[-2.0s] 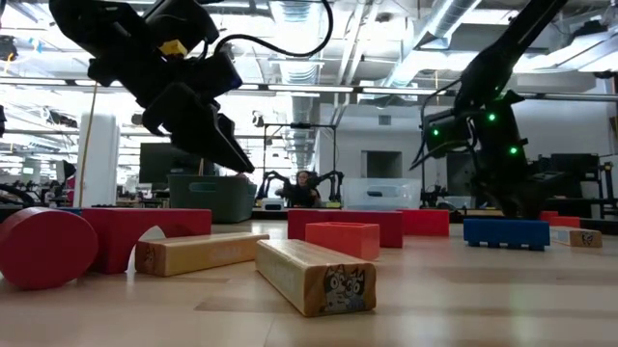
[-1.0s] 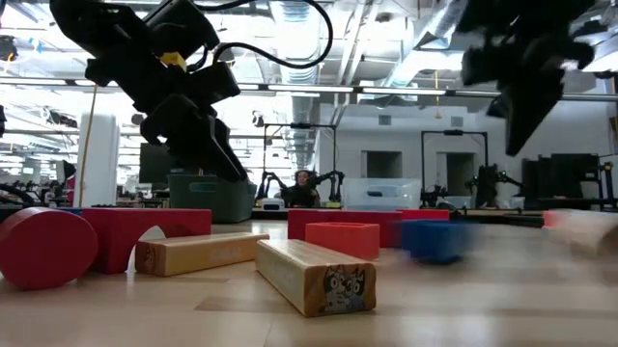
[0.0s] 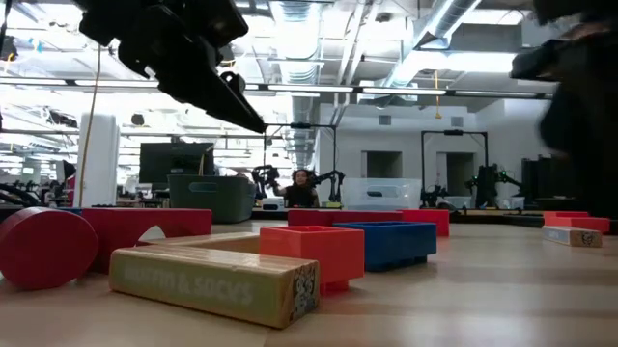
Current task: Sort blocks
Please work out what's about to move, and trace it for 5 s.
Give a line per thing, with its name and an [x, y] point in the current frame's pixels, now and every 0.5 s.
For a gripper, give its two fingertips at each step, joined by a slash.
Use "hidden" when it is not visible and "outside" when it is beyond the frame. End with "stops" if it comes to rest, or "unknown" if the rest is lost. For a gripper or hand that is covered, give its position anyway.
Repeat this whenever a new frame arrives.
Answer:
wooden block with cartoon print: [572, 236] [572, 236] [572, 236] [572, 236] [572, 236] [572, 236] [572, 236] [572, 236] [572, 236] [562, 236] [555, 235]
robot's left gripper: [264, 130]/[249, 121] [249, 143]/[235, 132] [240, 145]/[224, 135] [235, 115]/[223, 102] [227, 126]/[214, 116] [231, 122]/[218, 112] [230, 123]/[217, 113] [228, 125]/[214, 117] [217, 135]/[201, 129] [218, 135]/[203, 128] [210, 142]/[194, 136]
robot's right gripper: outside outside outside [582, 183]/[578, 183] outside outside outside [570, 140]/[572, 142] [596, 191]/[544, 190] [604, 226]/[539, 225] [573, 238]/[566, 238]

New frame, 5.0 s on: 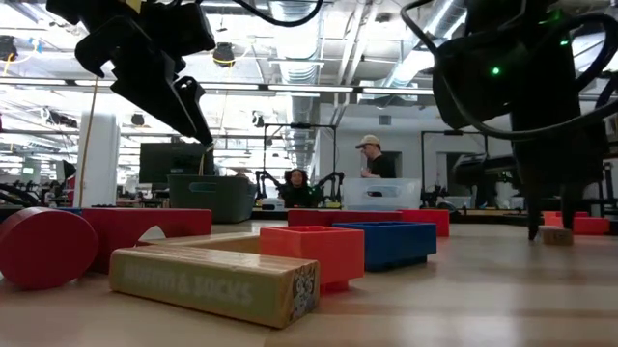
wooden block with cartoon print: [555, 235] [562, 237] [562, 237] [560, 237] [553, 224] [547, 204] hidden hidden hidden hidden hidden
robot's left gripper: [210, 142]/[194, 136] [214, 139]/[199, 132] [219, 134]/[206, 127] [214, 138]/[201, 131] [213, 139]/[200, 132] [215, 138]/[202, 131] [226, 128]/[215, 118] [230, 124]/[219, 113] [232, 122]/[219, 114] [219, 125]/[205, 114] [177, 143]/[156, 137]
robot's right gripper: [573, 238]/[566, 238] [563, 172]/[563, 172] [580, 191]/[531, 189] [607, 240]/[552, 234] [583, 248]/[571, 247] [573, 173]/[567, 174] outside outside outside [433, 152]/[432, 153] [421, 210]/[418, 206]

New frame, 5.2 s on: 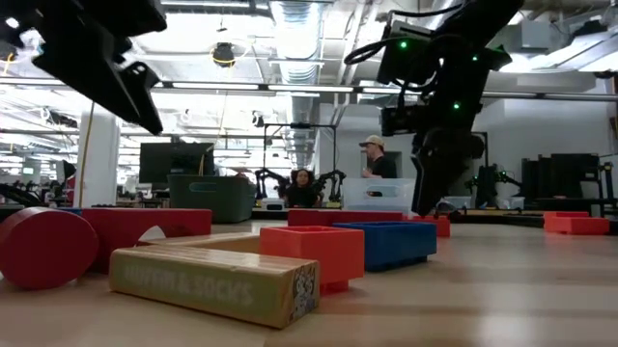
red plastic brick: [425, 227] [426, 227] [376, 179] [326, 130] [293, 106] [259, 81] [250, 93] [245, 100] hidden hidden hidden
dark red rectangular block: [366, 229] [366, 229] [366, 229] [366, 229] [366, 229] [366, 229] [366, 229] [366, 229] [366, 229] [365, 226] [363, 208]
robot's left gripper: [160, 131]/[137, 121] [149, 113]/[128, 98] [174, 101]/[164, 102] [222, 68]/[213, 84] [252, 69]/[237, 79] [271, 74]/[257, 85] [262, 76]/[257, 80] [227, 139]/[229, 141] [208, 175]/[212, 181] [222, 126]/[227, 129] [211, 121]/[212, 120]
robot's right gripper: [420, 216]/[417, 212] [427, 247]/[424, 239] [403, 191]/[403, 191] [324, 130]/[323, 133] [269, 98]/[267, 103] [260, 76]/[258, 81] [291, 87]/[287, 103] [352, 142]/[355, 145] [353, 138]/[350, 146] [363, 176]/[365, 179] [372, 230]/[375, 221]

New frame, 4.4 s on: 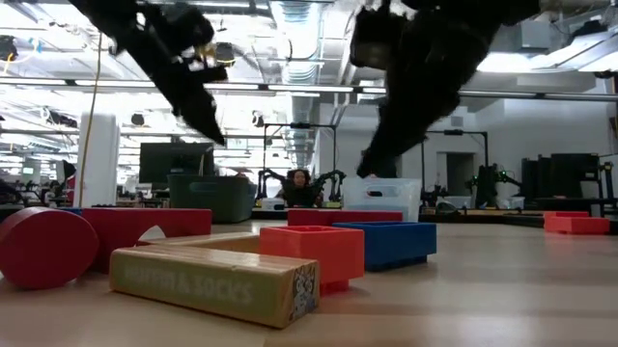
dark red rectangular block: [366, 229] [363, 212] [360, 194] [343, 161] [282, 89] [268, 89] [209, 71] [150, 54] hidden hidden hidden
robot's left gripper: [220, 140]/[225, 144] [210, 123]/[212, 122] [219, 107]/[209, 104] [237, 91]/[228, 81] [265, 120]/[257, 115] [280, 108]/[271, 101] [285, 97]/[282, 93] [196, 87]/[186, 75] outside outside outside
robot's right gripper: [365, 164]/[364, 171] [369, 217]/[373, 210] [372, 231]/[373, 227] [341, 148]/[341, 148] [289, 95]/[290, 96] [285, 95]/[286, 95] [283, 92]/[286, 93] [371, 111]/[370, 114] [371, 134]/[371, 136] [362, 127]/[362, 129] [382, 117]/[381, 118]

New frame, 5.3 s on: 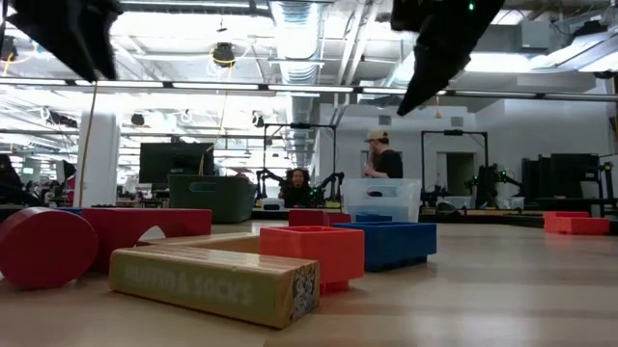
blue plastic brick: [70, 221] [70, 221] [70, 221] [69, 220] [68, 218] [110, 188] [204, 115] [298, 42] hidden hidden hidden
robot's left gripper: [110, 81]/[91, 84] [90, 161]/[70, 167] [85, 189]/[53, 190] [71, 213]/[32, 219] [53, 227]/[30, 230] [117, 198]/[102, 201] [249, 119]/[245, 121] [303, 46]/[305, 40] [315, 0]/outside outside outside
robot's right gripper: [401, 114]/[402, 115] [366, 153]/[367, 153] [365, 145]/[363, 145] [361, 140]/[359, 141] [360, 138]/[358, 139] [377, 134]/[375, 135] [384, 123]/[386, 122] [328, 66]/[335, 66] [315, 27]/[326, 29] [313, 6]/[325, 7] [322, 42]/[334, 41]

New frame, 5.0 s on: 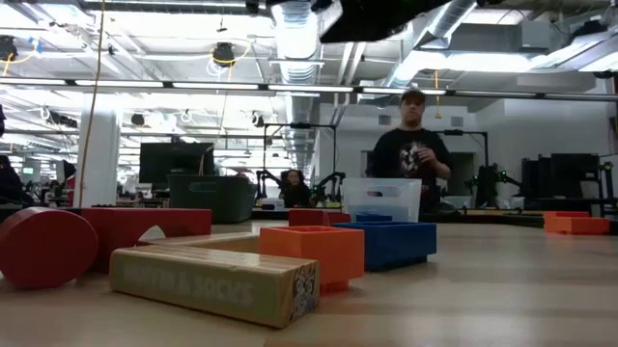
blue plastic brick: hidden [311, 8] [311, 7] [311, 6] [325, 32] [345, 74] [375, 150] [388, 203] [389, 213] stops
robot's left gripper: outside [317, 2]/outside [319, 0]/outside [316, 6]/outside [312, 14]/[319, 5] [293, 53]/[297, 48] [259, 120]/[258, 118] [243, 132]/[237, 132] [238, 136]/[230, 136] stops
robot's right gripper: [322, 42]/[334, 41] [318, 33]/[329, 34] [310, 16]/[320, 19] [314, 19]/[317, 20] [316, 28]/[320, 28] [359, 107]/[363, 106] [388, 174]/[394, 175] [411, 142]/[417, 144] [560, 180]/[548, 178] [574, 203]/[558, 196] [587, 219]/[571, 213]

